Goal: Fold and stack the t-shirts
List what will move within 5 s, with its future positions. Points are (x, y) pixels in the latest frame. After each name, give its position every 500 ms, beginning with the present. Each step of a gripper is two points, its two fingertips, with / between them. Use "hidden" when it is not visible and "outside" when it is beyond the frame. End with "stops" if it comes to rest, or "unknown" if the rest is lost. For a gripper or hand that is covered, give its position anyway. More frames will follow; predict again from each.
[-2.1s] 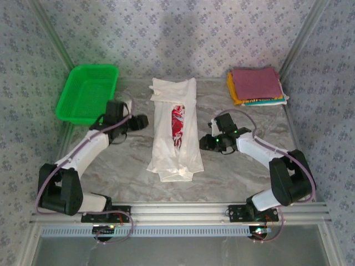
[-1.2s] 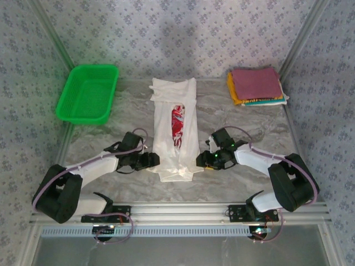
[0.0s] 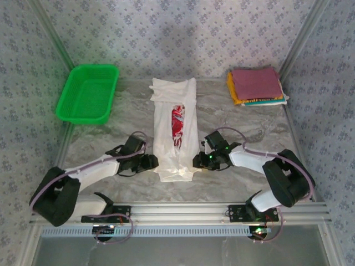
white t-shirt with red print: (175, 130) (175, 132) (175, 134) (174, 132) (173, 122) (172, 116) (172, 116) (172, 116) (172, 116) (172, 116) (170, 124)
robot's left gripper: (148, 167)/(156, 164) (158, 166)/(161, 165) (157, 168)/(157, 168) (153, 162)/(153, 162) (151, 128)/(151, 128) (145, 113)/(152, 109) (155, 133)/(159, 132) (163, 120)/(163, 120) (151, 108)/(159, 105) (156, 130)/(162, 128) (158, 144)/(165, 142)
robot's right gripper: (194, 166)/(200, 167) (194, 166)/(197, 167) (195, 170)/(195, 170) (191, 163)/(191, 163) (192, 133)/(192, 133) (192, 117)/(196, 119) (177, 132)/(179, 132) (179, 126)/(181, 126) (185, 113)/(187, 114) (176, 130)/(178, 130) (183, 144)/(185, 144)

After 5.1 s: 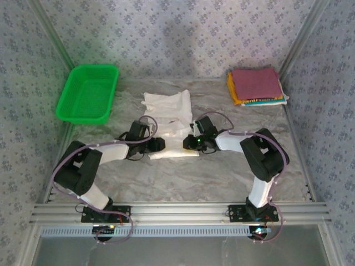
white t-shirt with red print: (170, 126) (170, 126) (170, 126) (169, 126) (170, 127) (173, 137) (174, 138) (173, 133) (174, 130) stops
robot's left gripper: (156, 146)/(164, 144) (142, 149)/(151, 146) (147, 159)/(155, 156) (148, 159)/(151, 158) (153, 155)/(153, 155) (148, 164)/(148, 164) (148, 164)/(148, 164) (147, 129)/(147, 129) (143, 99)/(152, 95) (158, 117)/(167, 115) (152, 117)/(160, 115)
robot's right gripper: (184, 146)/(187, 146) (193, 141)/(200, 143) (190, 149)/(197, 151) (189, 150)/(196, 151) (188, 153)/(190, 153) (193, 164)/(194, 164) (196, 164)/(196, 164) (194, 130)/(194, 130) (191, 103)/(196, 106) (183, 113)/(187, 114) (188, 116)/(192, 118)

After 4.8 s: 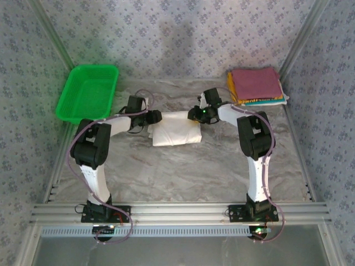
white t-shirt with red print: (175, 129) (176, 129) (176, 129) (177, 128) (179, 126) (198, 111) (222, 94) (245, 76) (254, 77) (255, 81) (256, 81)
robot's left gripper: (153, 119)/(161, 117) (157, 112)/(165, 111) (158, 126)/(166, 126) (158, 126)/(164, 126) (146, 123)/(159, 121) (143, 114)/(158, 114) (143, 117)/(159, 118) (143, 119)/(159, 119) (141, 121)/(158, 121) (132, 115)/(152, 116) (99, 125)/(120, 120)
robot's right gripper: (188, 117)/(192, 119) (189, 111)/(197, 114) (189, 120)/(200, 121) (185, 120)/(193, 121) (189, 119)/(190, 119) (206, 98)/(207, 98) (234, 66)/(235, 65) (252, 62)/(253, 62) (269, 66)/(279, 66) (263, 73)/(283, 74) (224, 99)/(244, 97)

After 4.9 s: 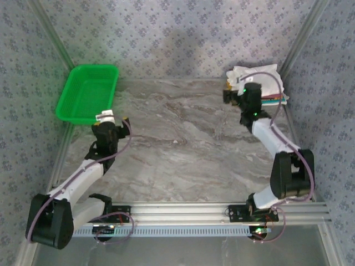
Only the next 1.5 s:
robot's left gripper: (102, 123)/(123, 119) (93, 134)/(114, 130) (95, 133)/(114, 129) (100, 124)/(118, 122)
robot's right gripper: (229, 90)/(250, 88) (237, 131)/(258, 132) (237, 128)/(256, 129) (236, 125)/(255, 125)

